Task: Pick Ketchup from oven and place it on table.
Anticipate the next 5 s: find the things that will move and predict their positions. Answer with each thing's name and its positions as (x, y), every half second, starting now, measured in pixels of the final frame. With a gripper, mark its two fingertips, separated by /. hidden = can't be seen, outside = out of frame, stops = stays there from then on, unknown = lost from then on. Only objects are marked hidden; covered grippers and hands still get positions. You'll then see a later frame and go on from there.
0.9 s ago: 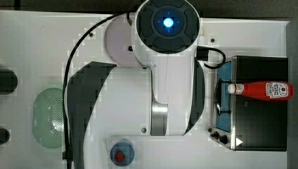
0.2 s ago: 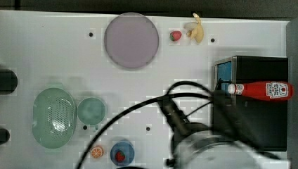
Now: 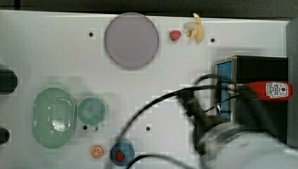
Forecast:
red ketchup bottle: (262, 91) (262, 91) (262, 91) (262, 91) (262, 91) (266, 91) (277, 93) (289, 98) hidden hidden hidden
gripper: (206, 135)/(188, 100) (256, 118)/(252, 88) (284, 119)/(284, 92) (277, 107)/(278, 82) (262, 104)/(264, 81) (264, 101)/(266, 85) (270, 102)/(271, 84) (274, 95)/(271, 71) (192, 75)/(180, 52) (152, 92)/(140, 77) (162, 99)/(154, 86)

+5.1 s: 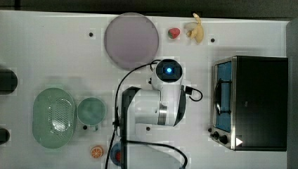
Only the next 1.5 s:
gripper: (165, 103)/(157, 90) (166, 105)/(156, 89) (160, 102)/(148, 84) (168, 65)/(149, 35)

